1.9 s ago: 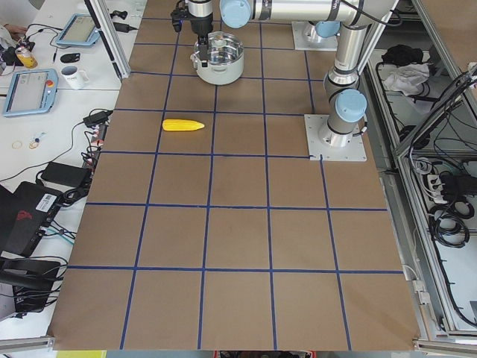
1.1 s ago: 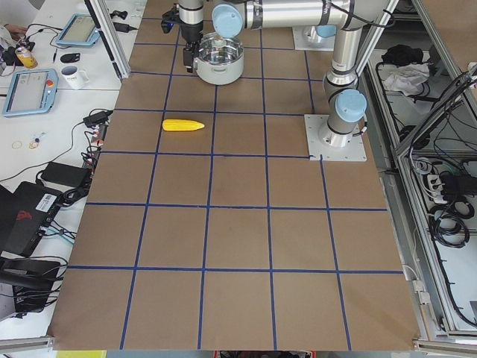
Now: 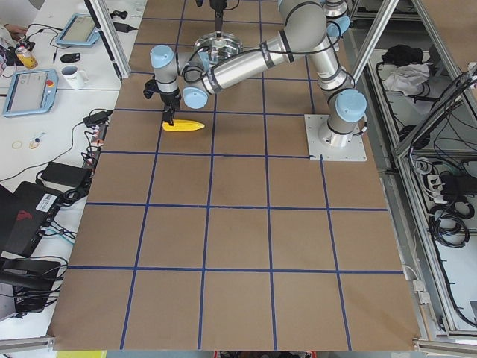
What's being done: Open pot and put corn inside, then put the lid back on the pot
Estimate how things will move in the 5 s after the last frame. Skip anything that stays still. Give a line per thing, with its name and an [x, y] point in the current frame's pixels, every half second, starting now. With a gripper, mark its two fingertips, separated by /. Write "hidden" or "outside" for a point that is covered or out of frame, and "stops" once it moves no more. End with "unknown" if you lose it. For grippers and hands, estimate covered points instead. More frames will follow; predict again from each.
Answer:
yellow corn cob: [183, 125] [182, 124] [181, 123] [181, 118] [181, 103] [191, 77] [207, 45] [213, 45] [218, 48] [221, 52] [219, 55]
left gripper: [167, 125]/[171, 119] [168, 126]/[171, 120] [170, 128]/[172, 121] [171, 123]/[172, 117] [171, 108]/[173, 101] [182, 82]/[183, 76] [200, 50]/[200, 44] [206, 51]/[206, 45] [210, 54]/[210, 48] [213, 56]/[213, 50] [207, 57]/[207, 51]

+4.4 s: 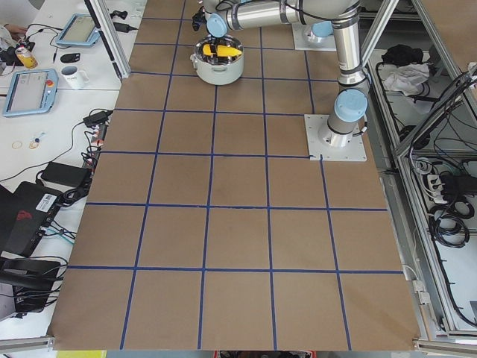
yellow corn cob: [221, 51] [220, 54] [218, 57] stops
glass pot lid: hidden hidden hidden [219, 28] [219, 35] [218, 42] [218, 46] stops
left gripper: [214, 56]/[214, 50] [208, 56]/[209, 51] [202, 57]/[203, 51] [199, 59]/[201, 53] [203, 65]/[203, 58] [206, 70]/[206, 64] stops
right gripper: outside outside outside [218, 22]/[218, 17] [217, 29]/[217, 25] [217, 36]/[217, 32] [216, 39]/[216, 35] stops

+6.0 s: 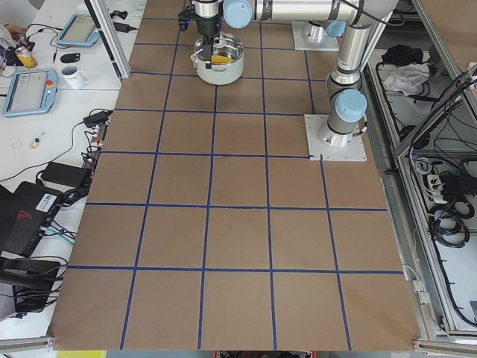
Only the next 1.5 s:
right gripper: [217, 40]/[217, 34] [217, 34]/[217, 28] [217, 27]/[217, 21] [218, 22]/[218, 17]

